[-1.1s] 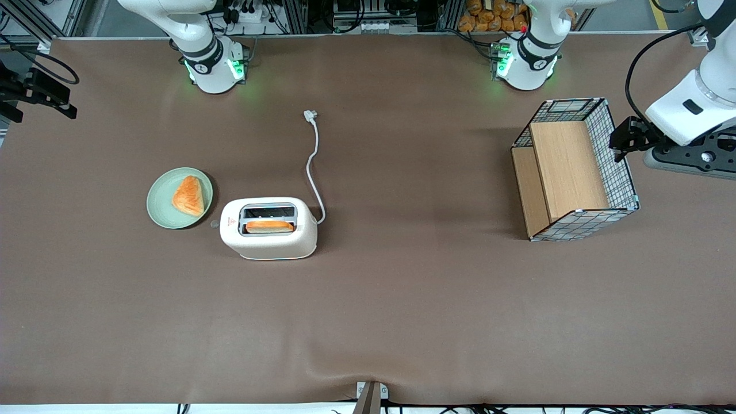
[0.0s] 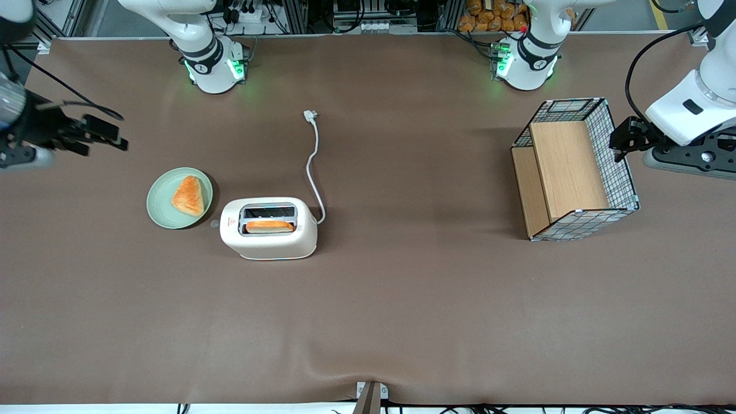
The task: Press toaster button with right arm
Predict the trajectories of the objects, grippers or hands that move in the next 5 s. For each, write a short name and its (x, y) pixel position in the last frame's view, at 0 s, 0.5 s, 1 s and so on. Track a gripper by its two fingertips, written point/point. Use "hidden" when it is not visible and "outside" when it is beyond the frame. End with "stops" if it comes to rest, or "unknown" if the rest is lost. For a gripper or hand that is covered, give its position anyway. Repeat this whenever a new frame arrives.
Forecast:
gripper: (90, 152)/(126, 147) (148, 172)/(158, 170) (176, 193)/(176, 193) (203, 210)/(203, 210) (213, 216)/(213, 215) (216, 219)/(217, 219) (219, 222)/(219, 222) (220, 222)/(220, 222) (221, 224)/(221, 224) (223, 226)/(223, 226) (226, 228)/(226, 228)

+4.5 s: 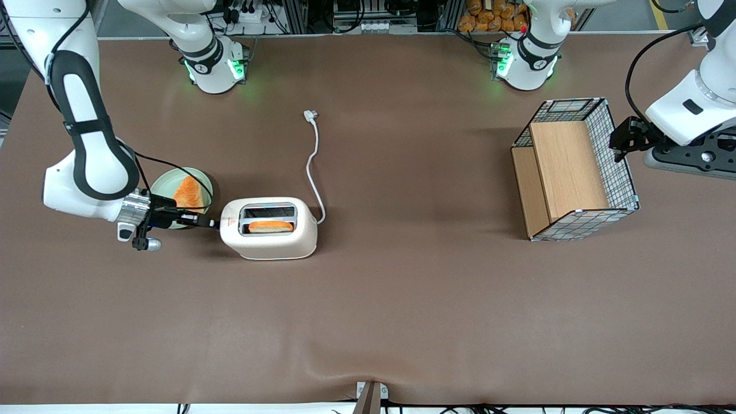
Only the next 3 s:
gripper: (223, 225)/(223, 225) (226, 228)/(226, 228) (227, 229)/(227, 229) (222, 230)/(223, 230) (179, 214)/(179, 214) (109, 171)/(116, 170) (37, 130)/(81, 124)

